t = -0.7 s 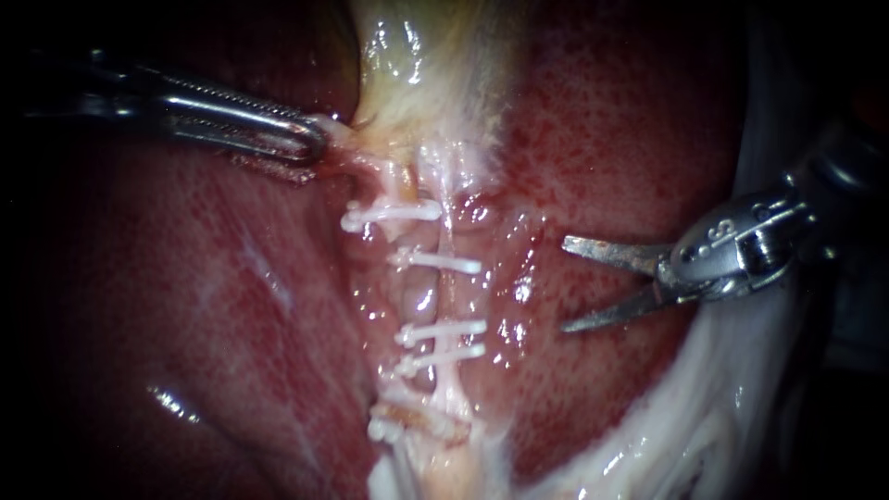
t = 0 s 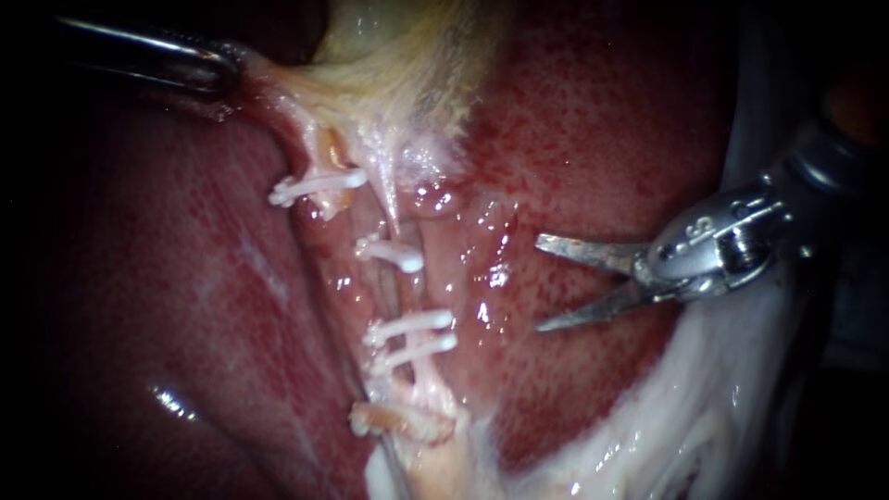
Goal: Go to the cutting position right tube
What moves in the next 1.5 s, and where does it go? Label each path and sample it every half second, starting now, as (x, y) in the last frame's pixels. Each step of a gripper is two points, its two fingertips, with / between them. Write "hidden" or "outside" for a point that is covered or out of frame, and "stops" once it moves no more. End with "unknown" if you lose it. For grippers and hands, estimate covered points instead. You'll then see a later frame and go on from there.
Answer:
right gripper: (536, 242)/(536, 328) (444, 240)/(428, 311) (399, 270)/(391, 329) (357, 285)/(364, 339)

